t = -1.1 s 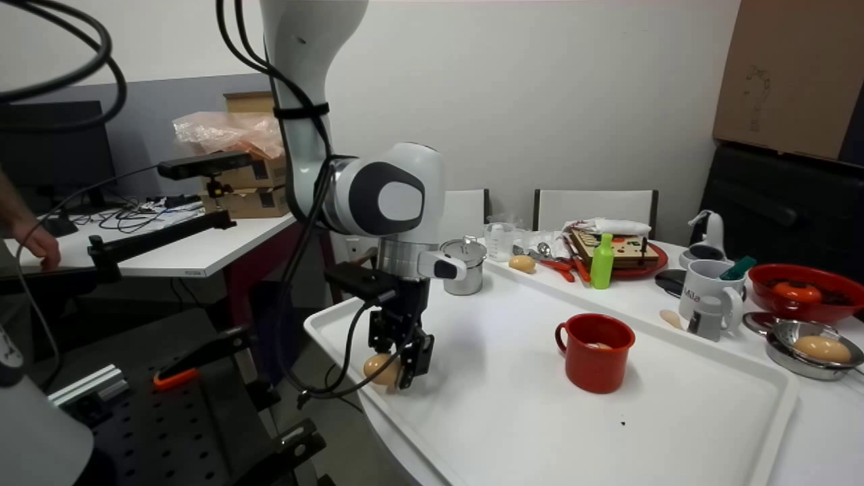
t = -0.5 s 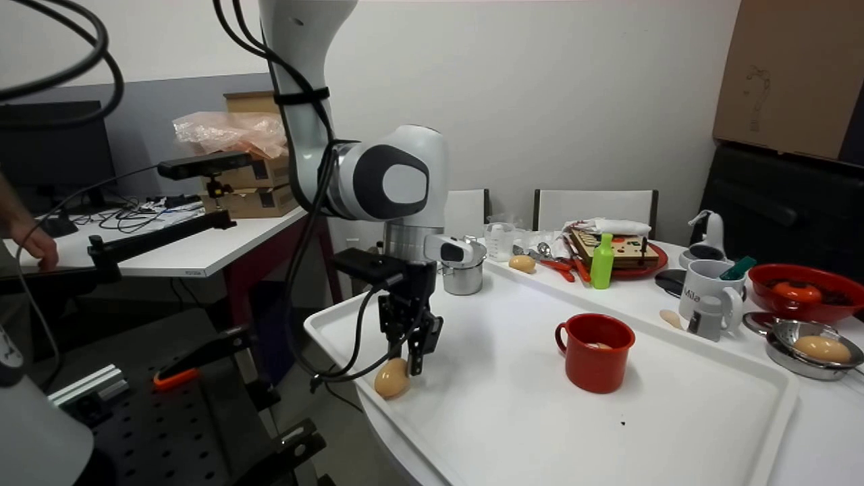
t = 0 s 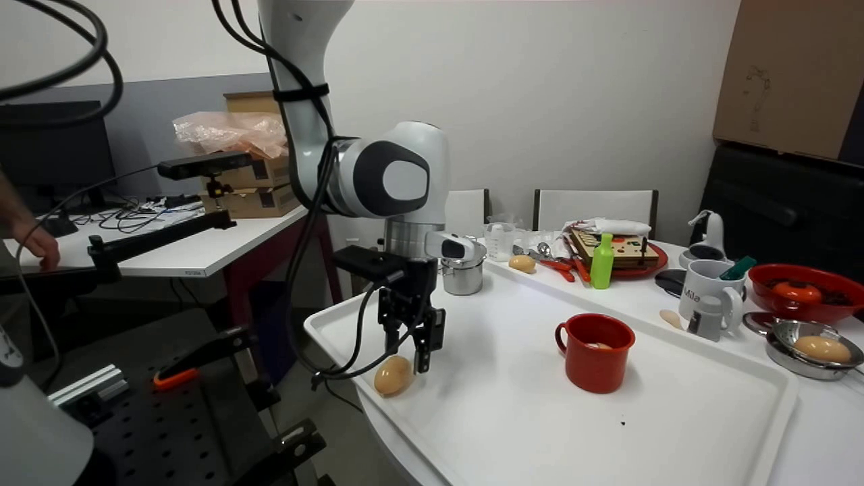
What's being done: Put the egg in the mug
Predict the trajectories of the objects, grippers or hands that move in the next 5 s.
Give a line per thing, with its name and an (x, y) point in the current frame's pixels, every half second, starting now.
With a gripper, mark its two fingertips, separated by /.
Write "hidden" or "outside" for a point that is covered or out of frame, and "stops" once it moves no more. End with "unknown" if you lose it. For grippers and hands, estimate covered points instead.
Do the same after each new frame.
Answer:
brown egg: (393, 375) (394, 377) (398, 377) (419, 357) (440, 338) (464, 318) (493, 303) (503, 302) (537, 297) (565, 294) (600, 298)
gripper: (421, 373)/(396, 356) (416, 380)/(386, 358) (405, 387)/(385, 372) (402, 384)/(387, 372) (424, 356)/(408, 347) (477, 325)/(458, 319) (503, 309)/(482, 305) (504, 312)/(484, 306) (545, 305)/(524, 297) (575, 302)/(553, 292) (618, 304)/(592, 297)

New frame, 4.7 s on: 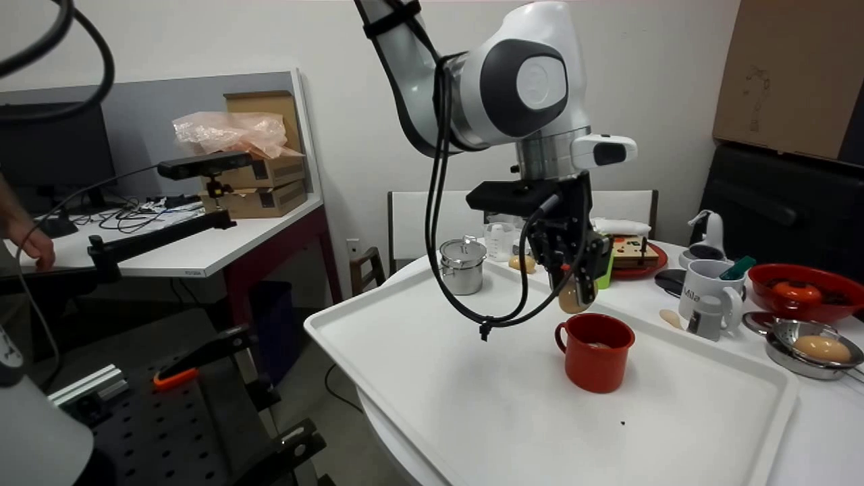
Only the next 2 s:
brown egg: (575, 294) (613, 299) (613, 315) (611, 331) (609, 343)
gripper: (586, 303)/(563, 294) (628, 305)/(602, 298) (620, 324)/(595, 316) (635, 327)/(585, 313) (632, 313)/(582, 300)

